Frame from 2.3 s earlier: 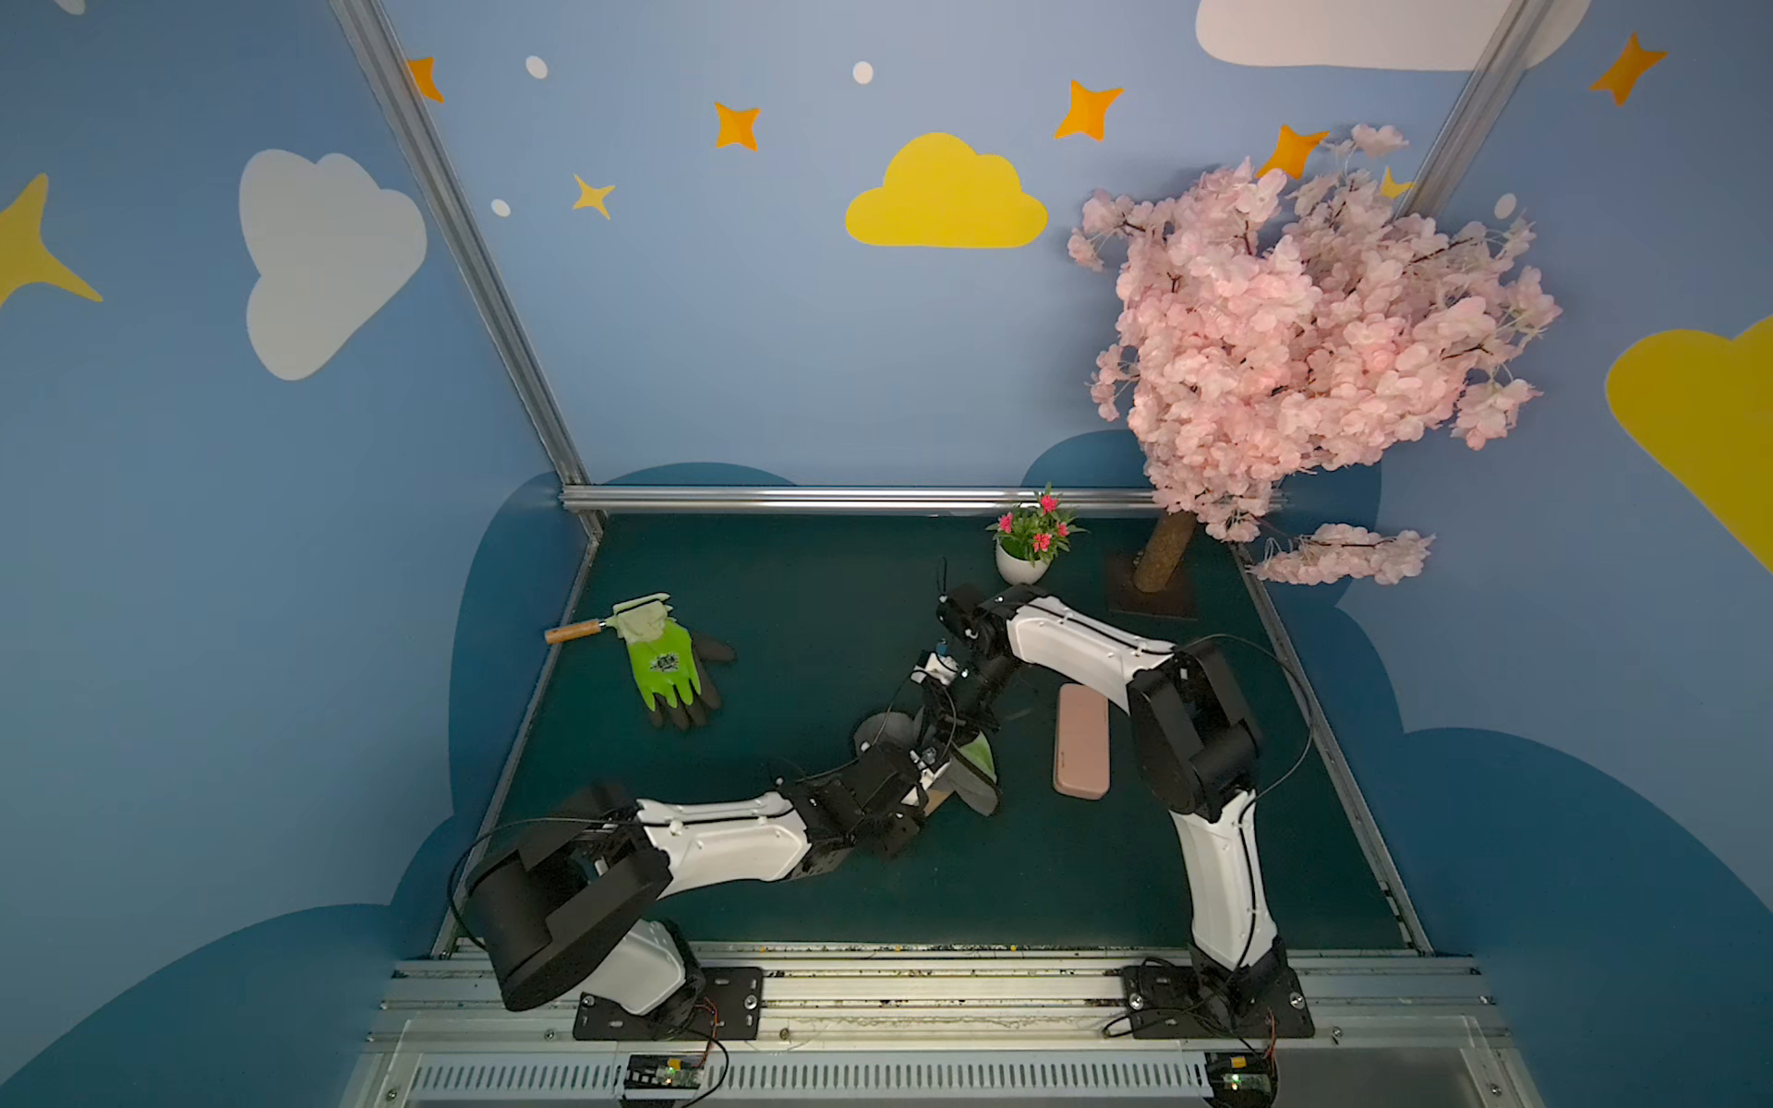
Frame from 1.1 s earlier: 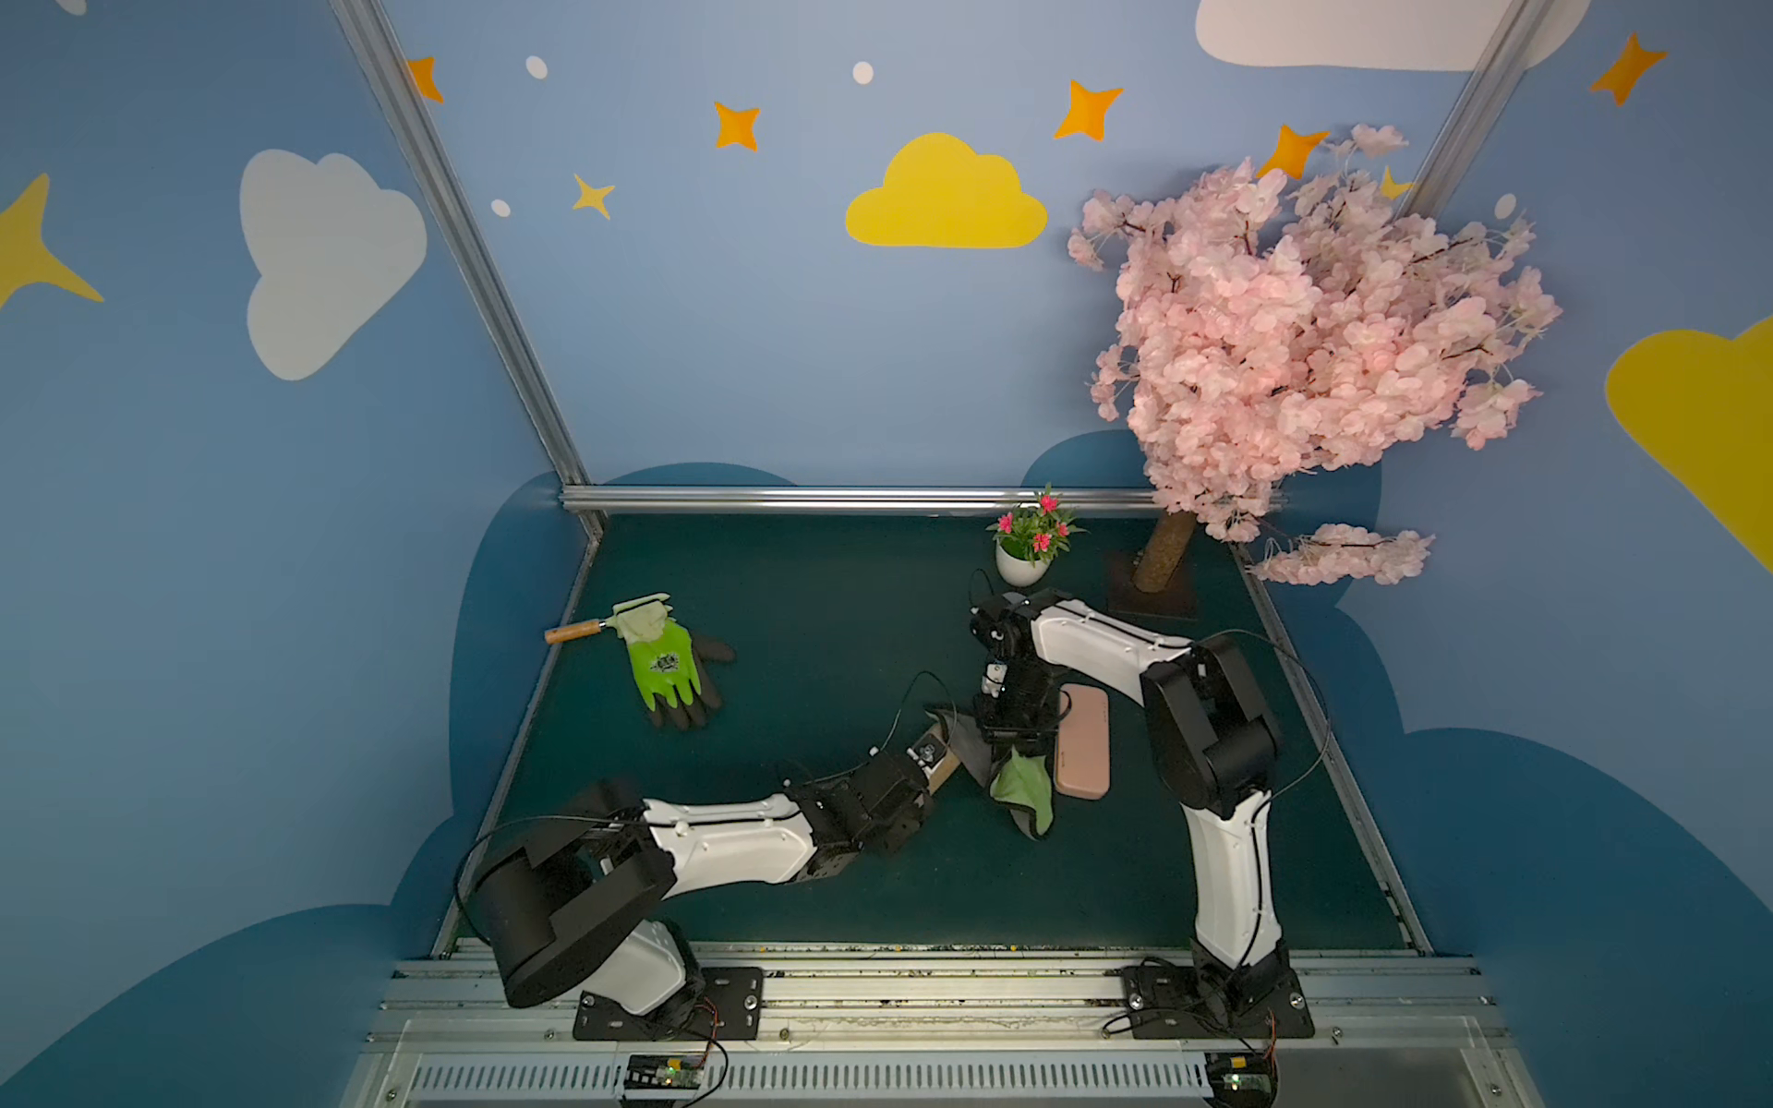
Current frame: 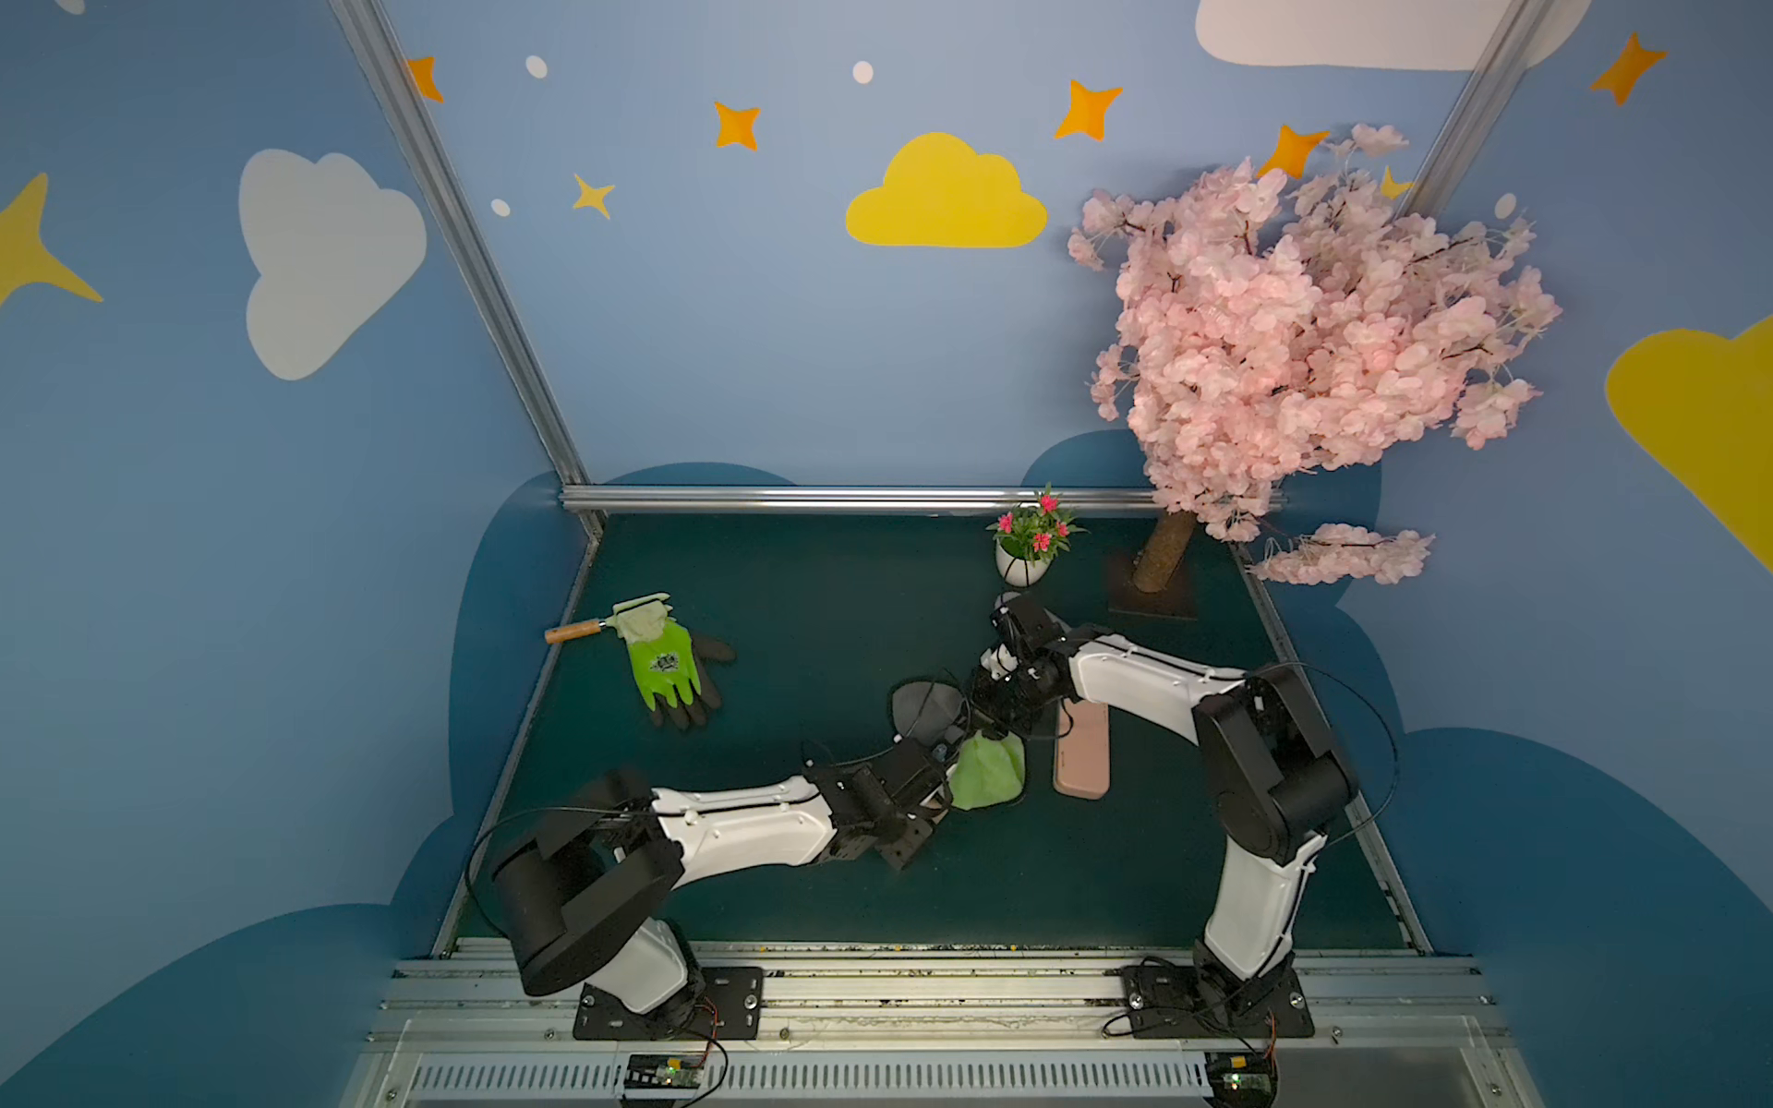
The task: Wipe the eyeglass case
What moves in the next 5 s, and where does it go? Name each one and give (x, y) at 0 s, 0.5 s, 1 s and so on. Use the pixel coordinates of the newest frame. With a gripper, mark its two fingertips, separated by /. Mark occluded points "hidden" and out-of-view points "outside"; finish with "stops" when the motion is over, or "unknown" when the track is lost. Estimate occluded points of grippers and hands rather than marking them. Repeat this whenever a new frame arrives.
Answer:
green and grey cloth: (964, 748) (963, 758) (962, 769) (981, 736) (998, 750) (982, 798) (973, 787) (987, 738) (971, 801) (973, 751) (947, 733)
right gripper: (967, 726)/(978, 731) (962, 732)/(973, 737) (958, 737)/(969, 743) (981, 705)/(992, 710) (994, 721)/(1005, 727) (967, 765)/(978, 770) (956, 751)/(967, 756) (977, 706)/(988, 711) (954, 760)/(965, 766) (958, 715)/(970, 721) (942, 708)/(951, 715)

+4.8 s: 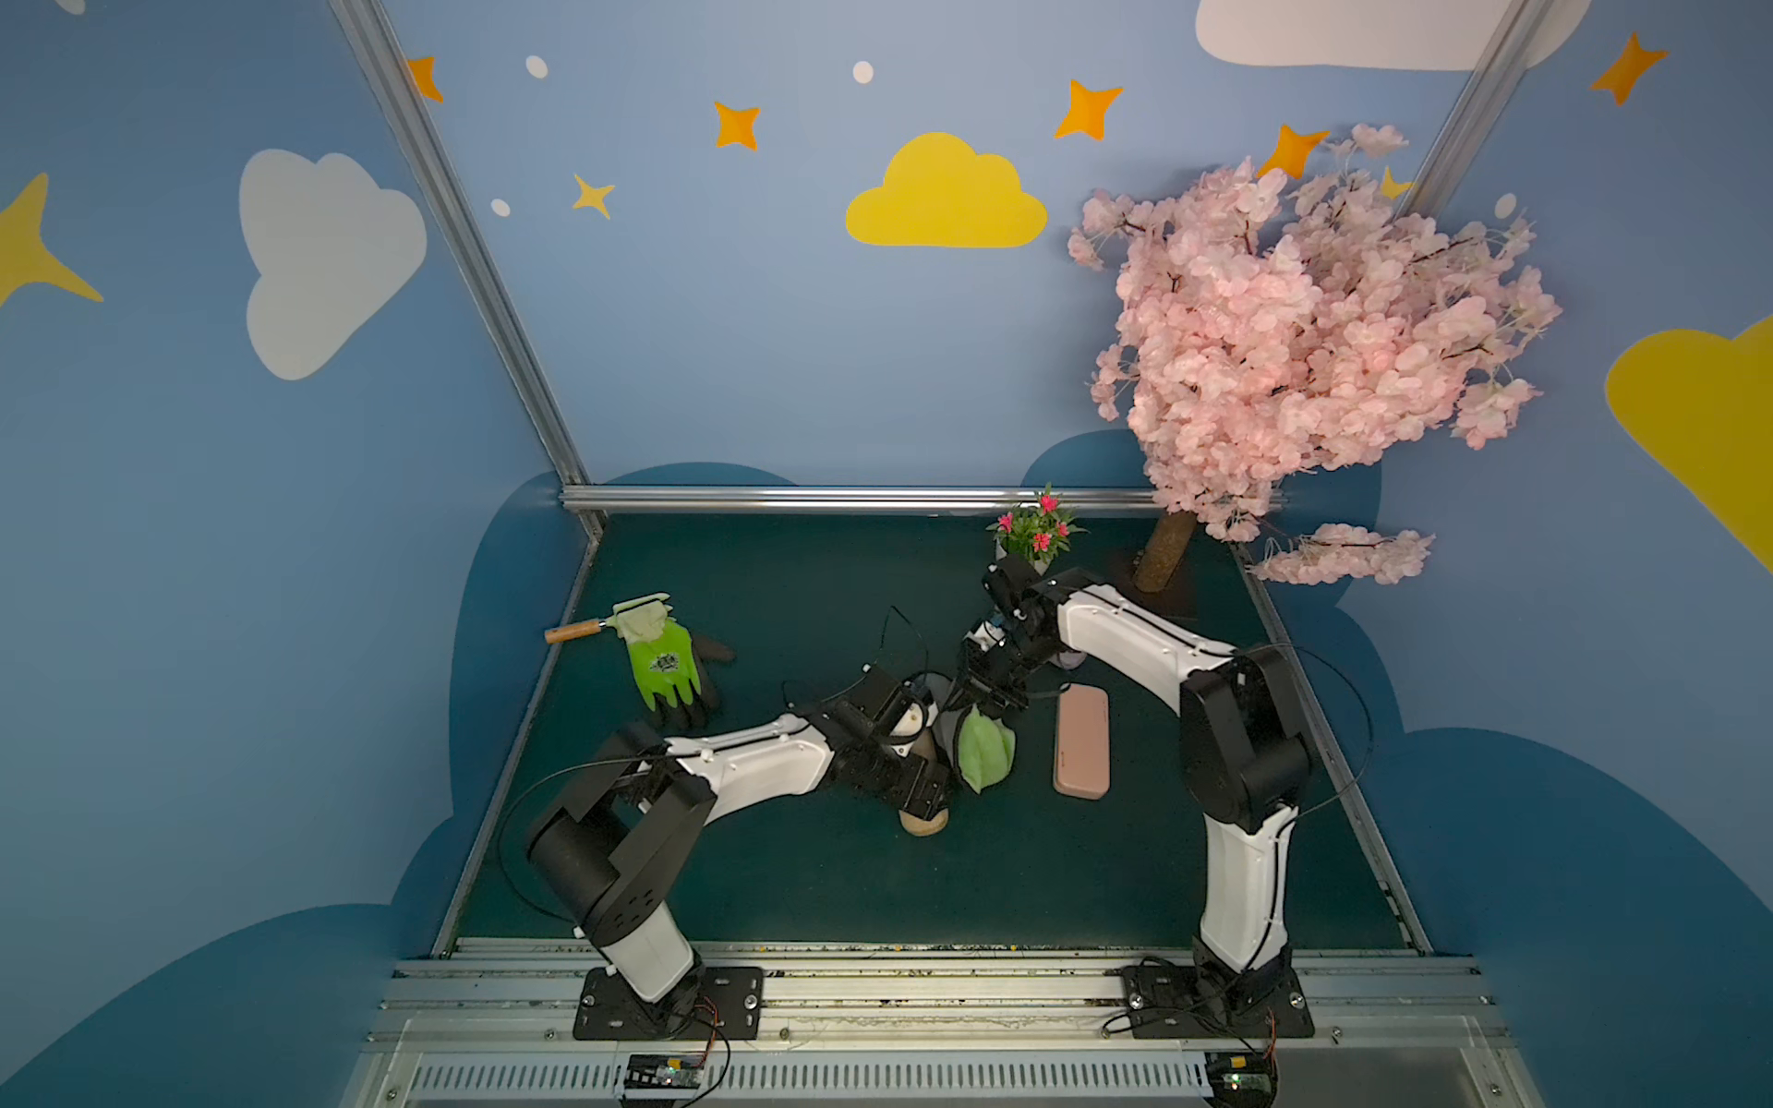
tan eyeglass case: (922, 781) (925, 779) (925, 770) (917, 765) (896, 755) stops
green and grey cloth: (967, 734) (933, 730) (942, 723) (966, 735) (921, 697) (969, 710) (988, 730) (987, 738) (955, 768) (967, 756) (960, 751)
left gripper: (906, 778)/(947, 801) (893, 778)/(931, 793) (845, 748)/(878, 765) (828, 750)/(853, 738) (847, 767)/(874, 744) (855, 794)/(887, 767) (857, 786)/(888, 777) (863, 770)/(887, 794) (867, 770)/(889, 802) (869, 759)/(891, 790) (868, 755)/(890, 785)
right gripper: (958, 701)/(970, 706) (930, 712)/(939, 720) (939, 704)/(950, 709) (964, 715)/(975, 720) (913, 673)/(924, 679) (963, 689)/(974, 695) (978, 713)/(989, 719) (978, 719)/(989, 727) (943, 742)/(954, 748) (956, 730)/(967, 736) (945, 720)/(956, 725)

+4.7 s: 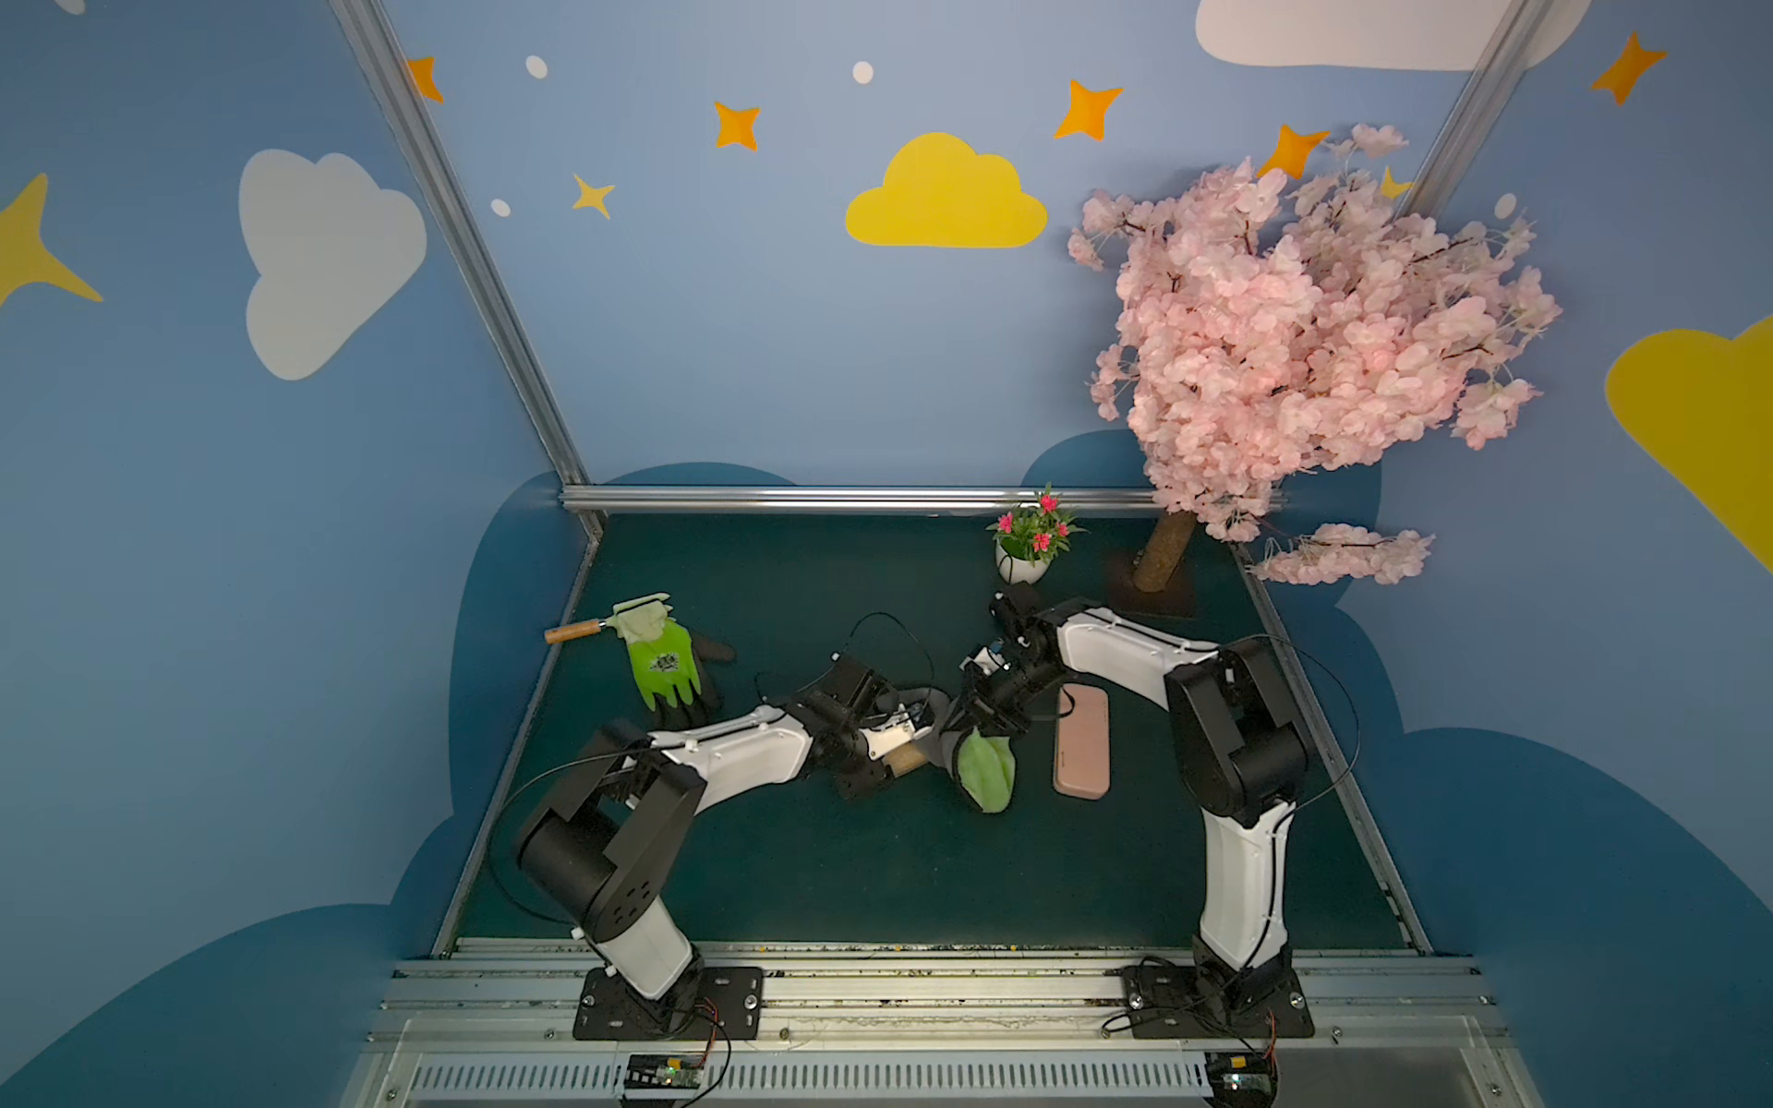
tan eyeglass case: (895, 759) (889, 759) (903, 767) (907, 772) (909, 773) (907, 775) (919, 786) (933, 793) (931, 795) stops
green and grey cloth: (970, 751) (953, 751) (964, 751) (961, 759) (956, 761) (953, 773) (967, 777) (987, 763) (994, 770) (956, 798) (971, 779)
left gripper: (870, 756)/(892, 787) (867, 753)/(889, 784) (870, 773)/(892, 809) (882, 785)/(914, 807) (889, 790)/(928, 805) (888, 793)/(927, 810) stops
right gripper: (953, 723)/(964, 729) (939, 717)/(950, 723) (961, 715)/(972, 720) (951, 725)/(962, 731) (942, 728)/(953, 733) (933, 739)/(944, 744) (946, 747)/(957, 753) (972, 740)/(983, 746) (978, 748)/(989, 753) (938, 771)/(949, 777) (957, 758)/(969, 764)

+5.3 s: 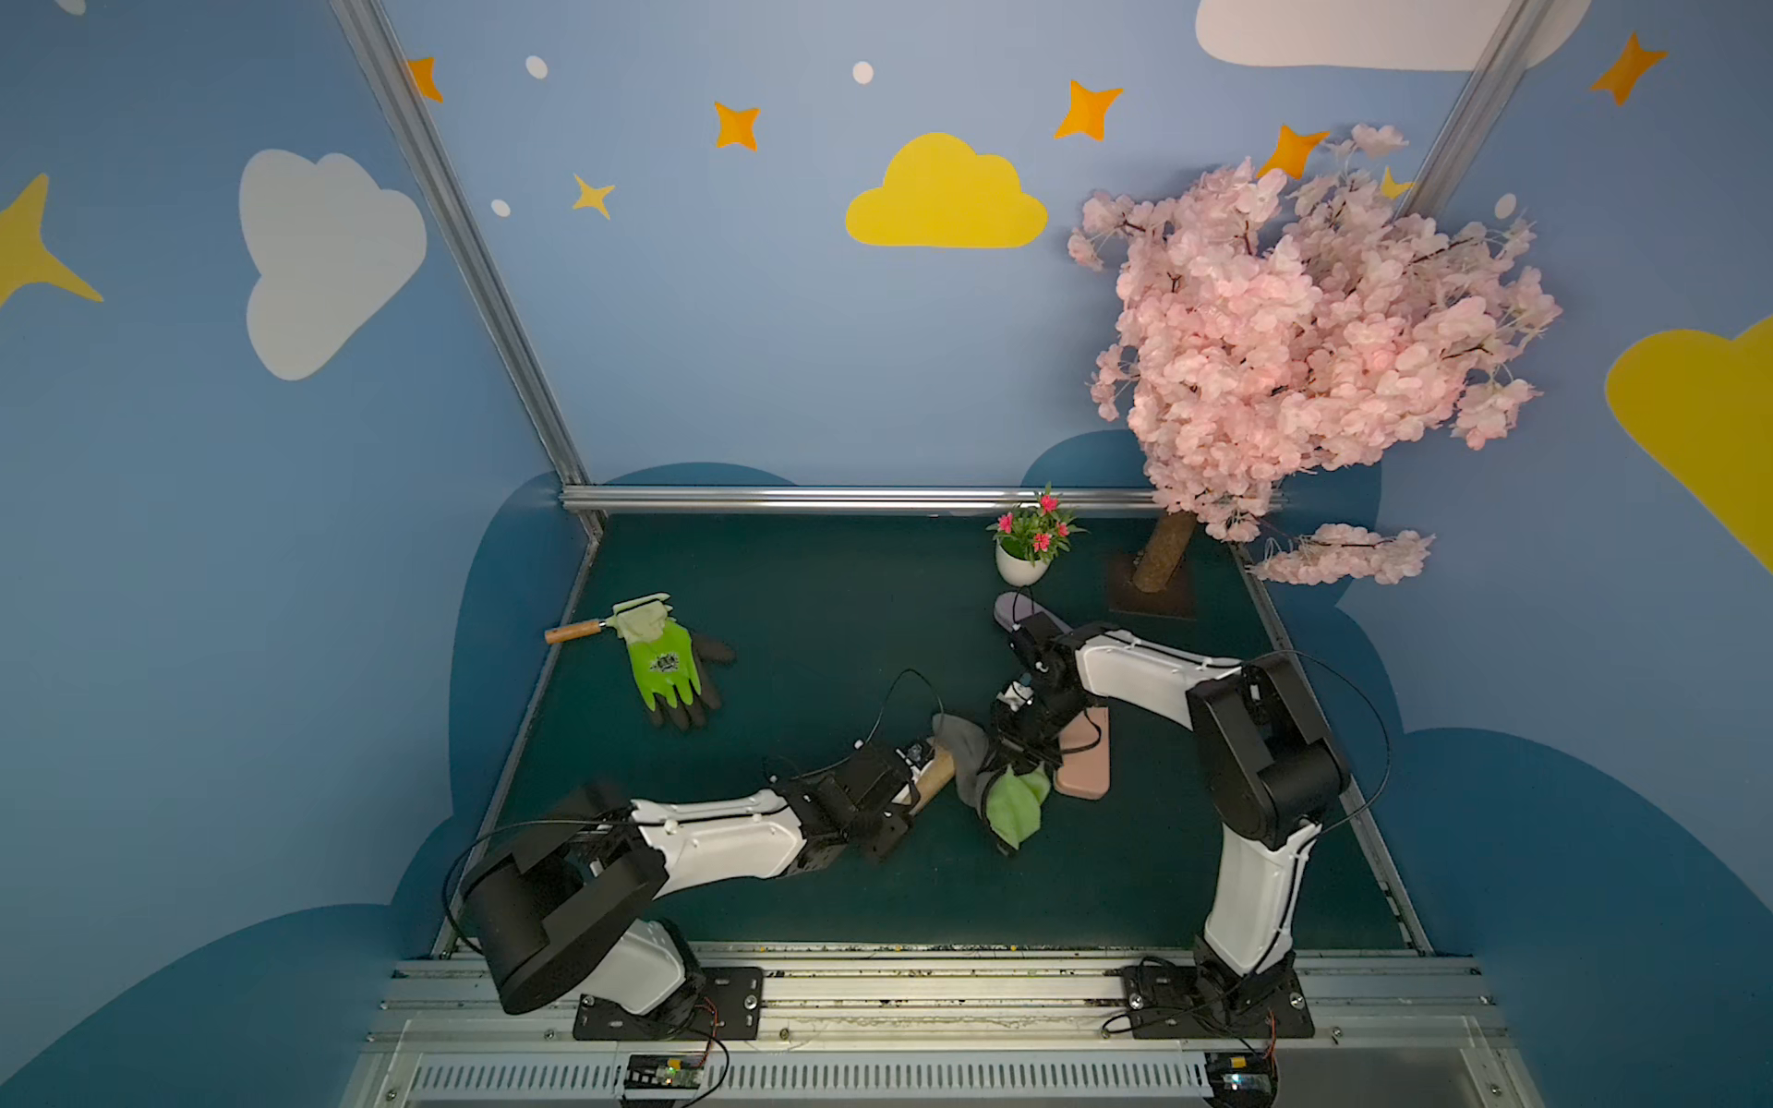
green and grey cloth: (994, 781) (974, 778) (953, 775) (937, 773) (939, 773) (948, 782) (958, 776) (959, 761) (916, 755) (953, 758) (963, 752)
right gripper: (989, 762)/(1000, 767) (970, 761)/(981, 766) (951, 760)/(963, 765) (937, 758)/(948, 764) (942, 753)/(953, 759) (940, 758)/(951, 764) (947, 751)/(958, 757) (949, 740)/(960, 746) (908, 744)/(920, 749) (957, 741)/(968, 746) (967, 736)/(978, 742)

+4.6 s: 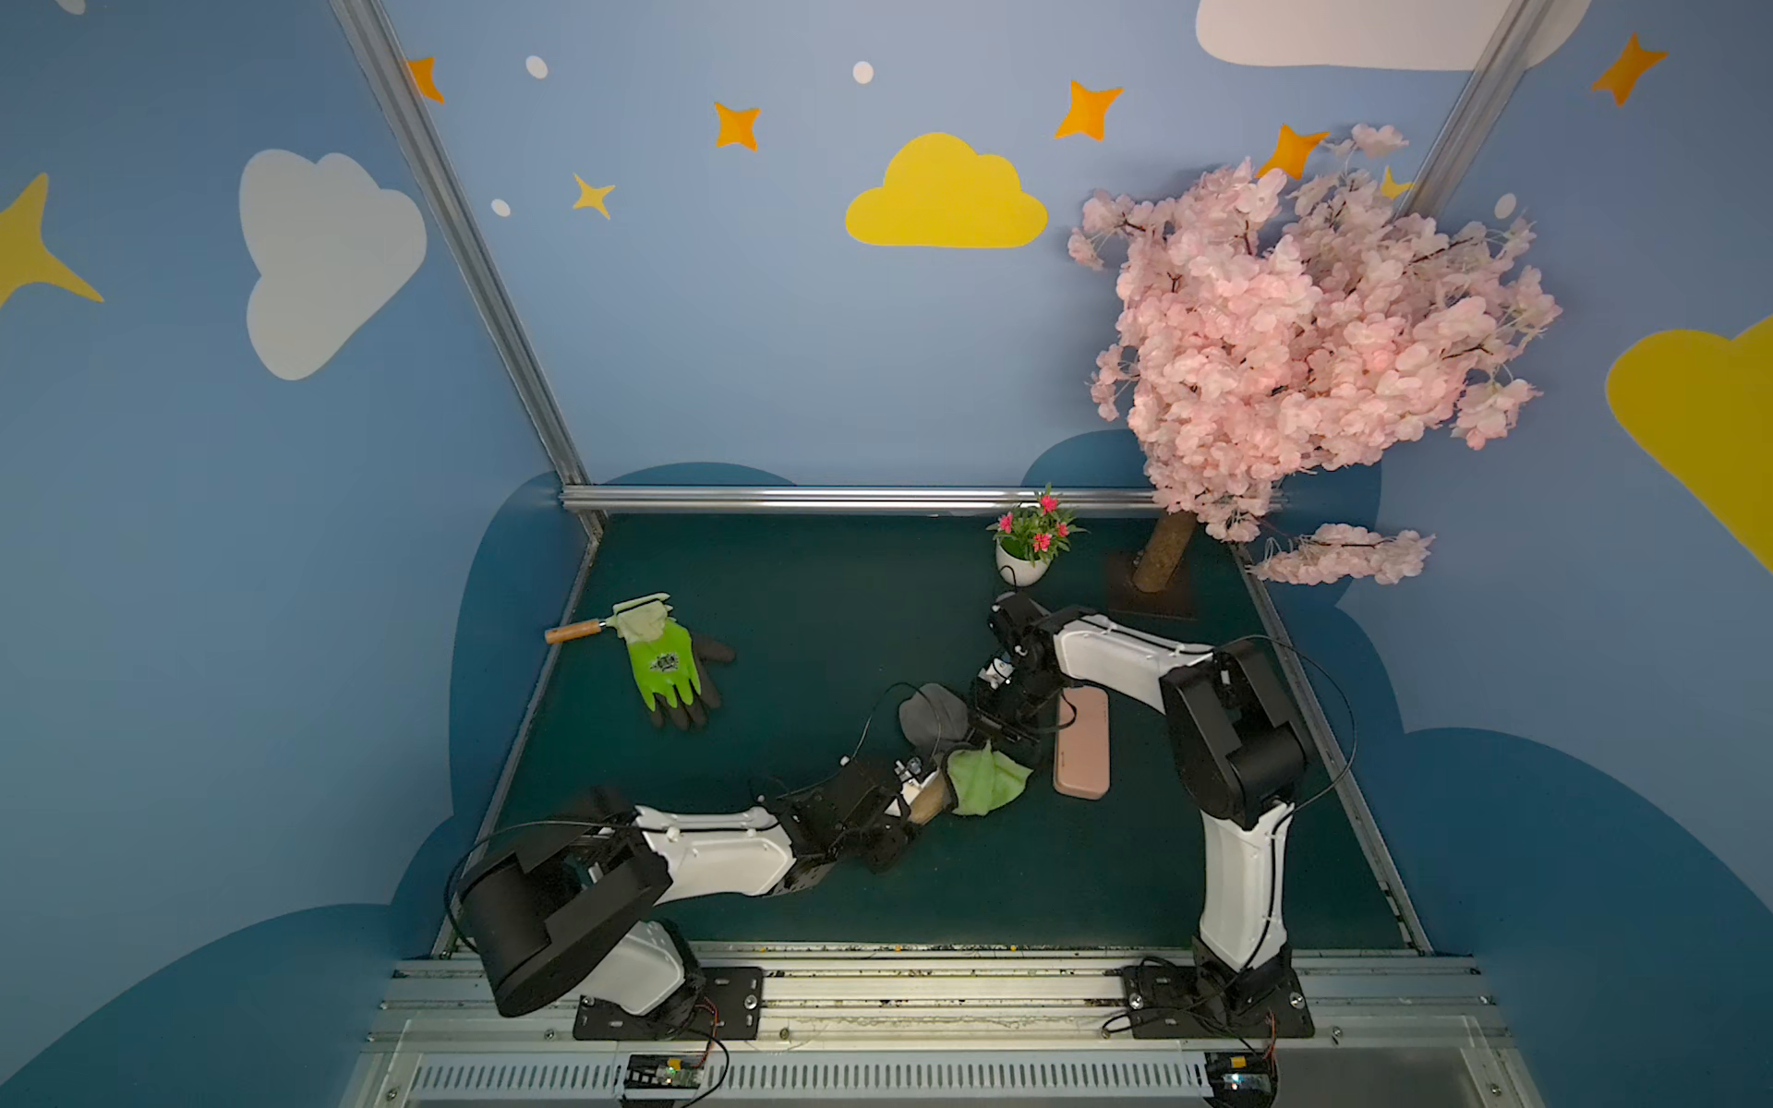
green and grey cloth: (964, 753) (963, 752) (962, 750) (961, 748) (964, 806) (967, 792) (983, 784) (964, 797) (961, 777) (962, 747) (956, 773)
right gripper: (970, 734)/(981, 740) (966, 737)/(977, 742) (962, 740)/(973, 745) (958, 742)/(970, 748) (947, 792)/(958, 798) (953, 781)/(964, 787) (967, 767)/(978, 773) (945, 778)/(956, 784) (946, 755)/(957, 760) (955, 724)/(966, 729) (940, 745)/(951, 750)

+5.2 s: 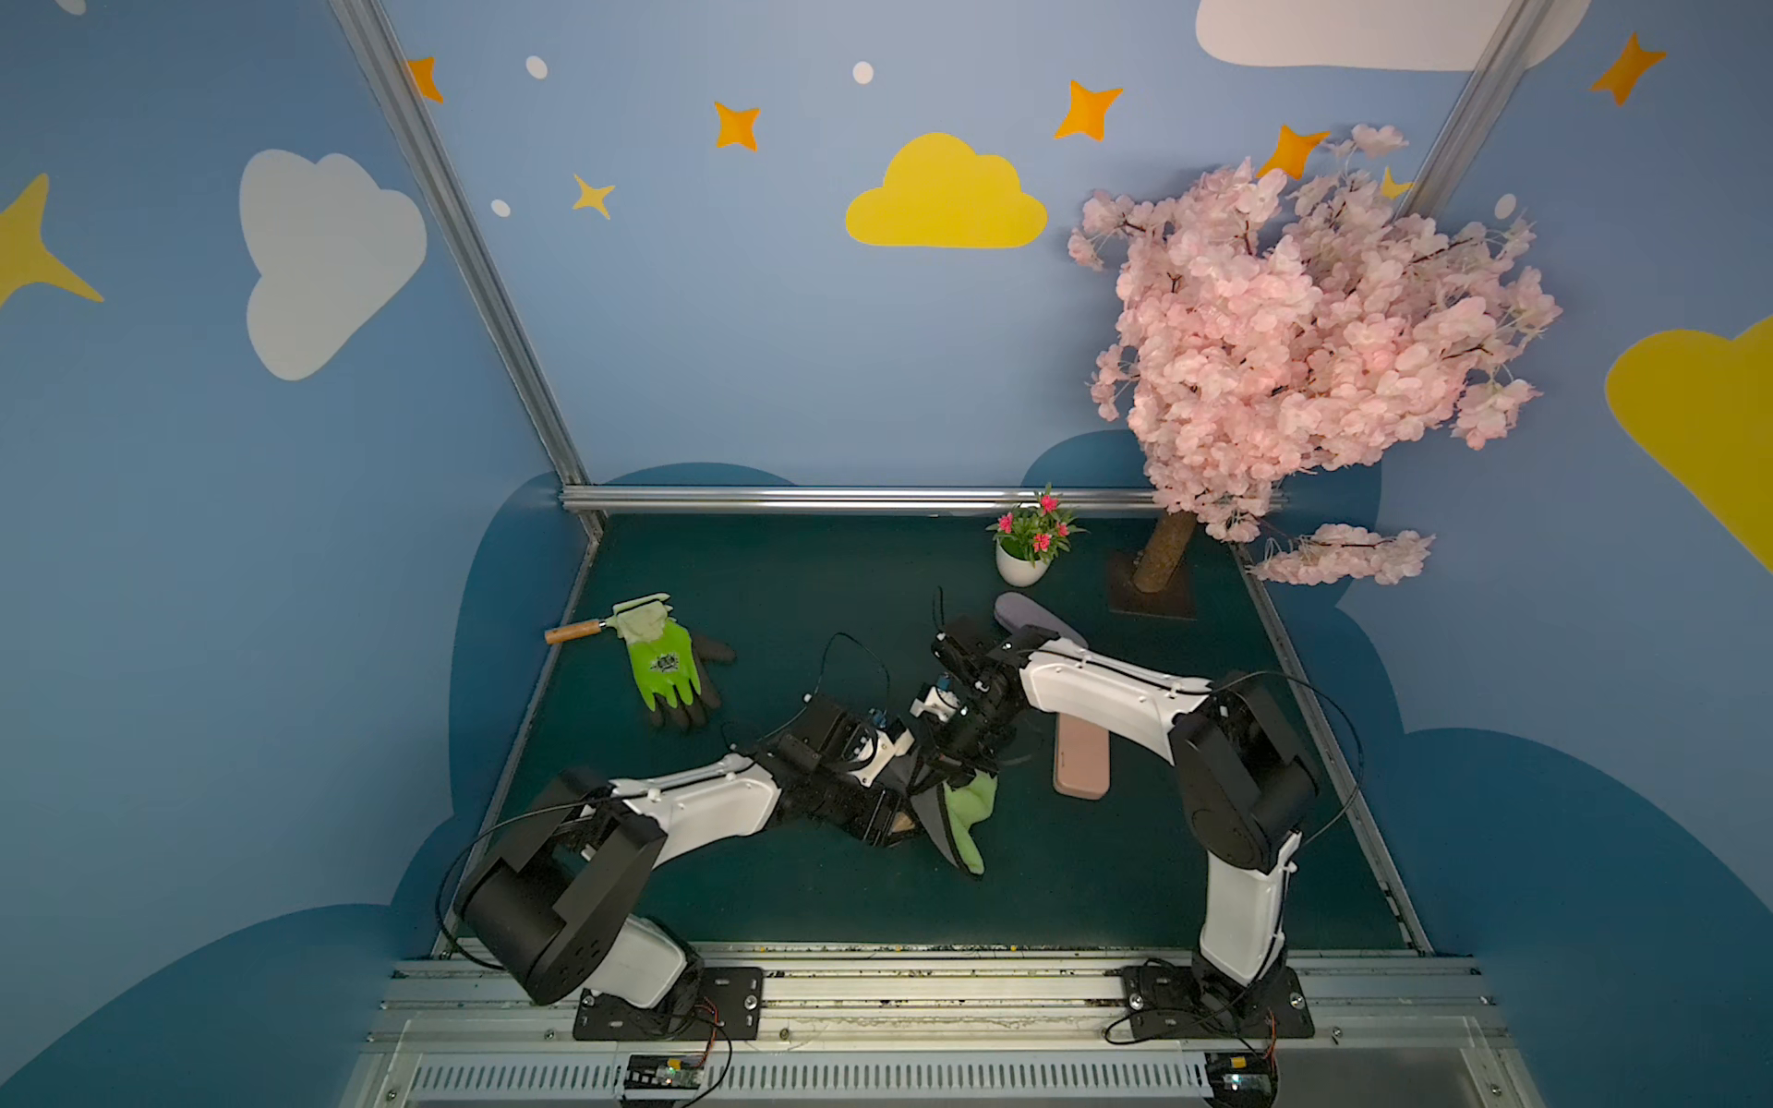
tan eyeglass case: (917, 803) (912, 791) (911, 768) (909, 749) (906, 742) (903, 740) (906, 742) (903, 740) (903, 737) (911, 731) (906, 745)
green and grey cloth: (947, 806) (987, 767) (983, 744) (970, 761) (954, 783) (945, 771) (939, 696) (945, 814) (896, 807) (972, 795) (914, 759)
left gripper: (897, 795)/(922, 825) (890, 780)/(918, 813) (896, 758)/(921, 787) (900, 740)/(922, 766) stops
right gripper: (920, 773)/(931, 778) (974, 748)/(985, 754) (970, 720)/(981, 725) (951, 732)/(962, 737) (934, 751)/(945, 756) (926, 742)/(937, 748) (928, 673)/(939, 679) (920, 781)/(931, 787) (876, 783)/(887, 789) (961, 762)/(972, 767) (900, 731)/(911, 737)

